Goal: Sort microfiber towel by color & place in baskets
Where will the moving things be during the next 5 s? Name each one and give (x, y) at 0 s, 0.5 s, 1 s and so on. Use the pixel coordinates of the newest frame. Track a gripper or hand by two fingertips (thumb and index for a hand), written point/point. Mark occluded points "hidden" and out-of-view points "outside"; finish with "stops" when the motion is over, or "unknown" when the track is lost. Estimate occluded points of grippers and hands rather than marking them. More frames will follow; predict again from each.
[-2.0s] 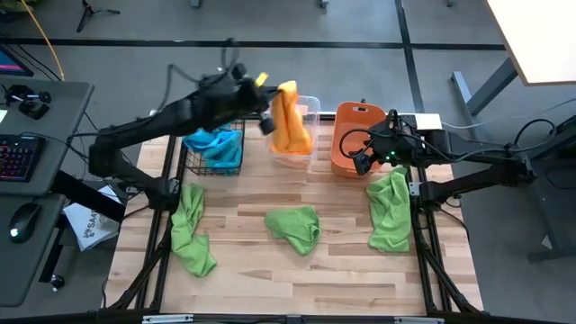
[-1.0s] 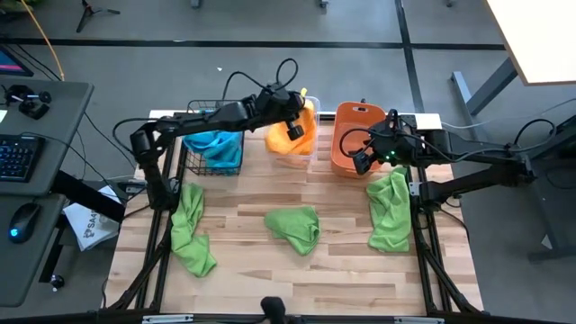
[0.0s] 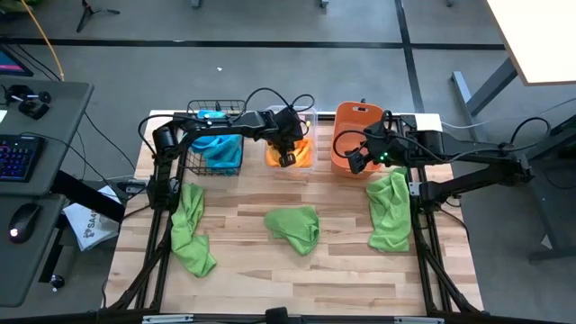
green towel: (390, 211) (390, 211) (390, 211) (390, 211) (388, 211) (385, 212) (349, 216) (351, 142) (351, 125) (351, 107) (373, 117)
robot's left gripper: (294, 148)/(294, 148) (294, 140)/(295, 144) (285, 123)/(289, 132) (270, 149)/(270, 161) (270, 173)/(269, 185) (252, 163)/(253, 171) (220, 141)/(215, 150) (217, 138)/(214, 148) (220, 138)/(217, 147) (220, 133)/(218, 142) (220, 132)/(218, 141)
robot's right gripper: (346, 153)/(360, 144) (345, 154)/(359, 145) (343, 155)/(357, 147) (363, 222)/(376, 212) (372, 220)/(388, 215) (370, 223)/(378, 219) (342, 211)/(343, 211) (369, 121)/(369, 121) (391, 111)/(391, 111) (374, 84)/(374, 84) (371, 105)/(371, 105)

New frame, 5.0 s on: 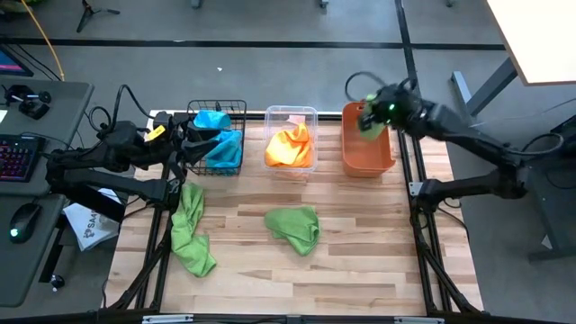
green towel: (373, 117) (356, 139) (364, 146) (368, 142) (363, 144) stops
green towel: (295, 228) (295, 228) (295, 228) (295, 228) (295, 228) (295, 228) (295, 228) (311, 210) (338, 180) (359, 149) (377, 117)
robot's right gripper: (371, 105)/(371, 105) (340, 147)/(340, 147) (369, 125)/(369, 125) (364, 122)/(368, 122) (360, 115)/(378, 111) (327, 204)/(335, 198) (306, 229)/(318, 218) (305, 232)/(314, 220) (353, 196)/(353, 196) (394, 141)/(394, 141) (391, 124)/(391, 124)

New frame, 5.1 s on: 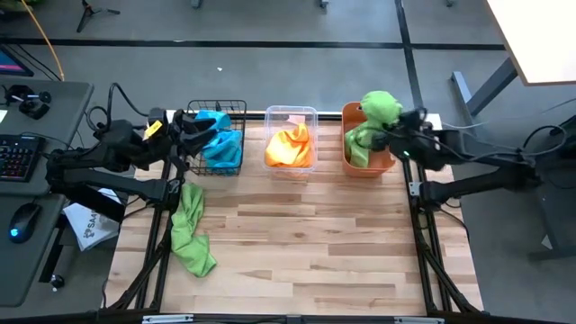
green towel: (381, 111) (373, 120) (365, 130) (361, 137) stops
green towel: (191, 232) (191, 232) (191, 232) (191, 232) (191, 232) (191, 232) (191, 232) (192, 234) (215, 248) (272, 215) (340, 154)
robot's left gripper: (216, 121)/(216, 130) (217, 125)/(215, 134) (217, 127)/(215, 136) (216, 125)/(215, 134) (239, 136)/(239, 143) (199, 212)/(206, 221) (176, 228)/(185, 236) (180, 232)/(189, 239) (206, 248)/(207, 249) (252, 227)/(252, 227) (335, 155)/(335, 155)
robot's right gripper: (385, 124)/(385, 124) (373, 117)/(373, 117) (366, 139)/(366, 139) (363, 137)/(370, 136) (358, 140)/(371, 136) (352, 141)/(364, 136) (352, 141)/(364, 136) (352, 141)/(364, 136) (351, 145)/(361, 141) (368, 134)/(370, 129) (377, 116)/(376, 108)

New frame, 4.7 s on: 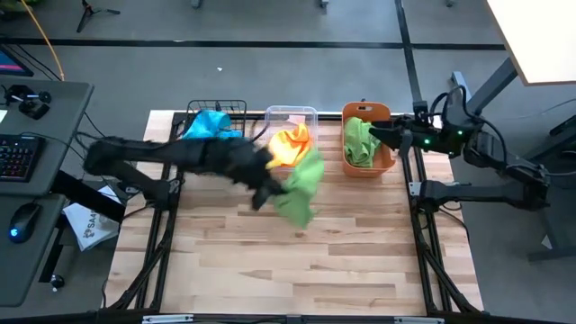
green towel: (300, 188) (367, 131) (371, 132) (368, 144) stops
robot's left gripper: (284, 193)/(284, 193) (356, 134)/(356, 134) (366, 136)/(367, 137) (355, 135)/(359, 145) (314, 124)/(317, 137) (265, 131)/(267, 142) (234, 151)/(233, 161) (228, 160)/(226, 168) stops
robot's right gripper: (369, 130)/(371, 124) (392, 105)/(387, 94) (388, 107)/(385, 96) (388, 107)/(384, 96) (380, 112)/(380, 102) (373, 121)/(375, 113) (365, 131)/(369, 122) (363, 133)/(367, 126) (363, 132)/(367, 128) (363, 134)/(366, 131) (365, 147)/(367, 142)

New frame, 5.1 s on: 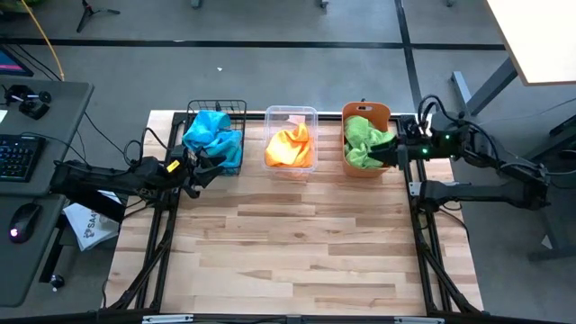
robot's left gripper: (226, 159)/(224, 168) (228, 168)/(224, 177) (230, 176)/(230, 176) (232, 179)/(232, 179) stops
robot's right gripper: (367, 153)/(370, 148) (384, 161)/(385, 157) (379, 164)/(379, 164) (376, 170)/(376, 170) (383, 167)/(383, 167) (382, 170)/(382, 170) (385, 180)/(385, 180) (377, 185)/(377, 185) (361, 192)/(361, 192) stops

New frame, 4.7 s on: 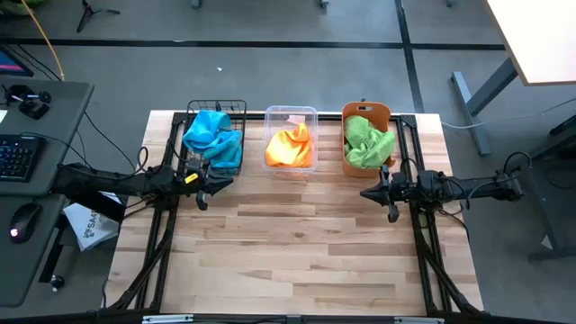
human hand: outside outside outside outside outside outside (1, 237)/(19, 214) (1, 226)/(17, 206) stops

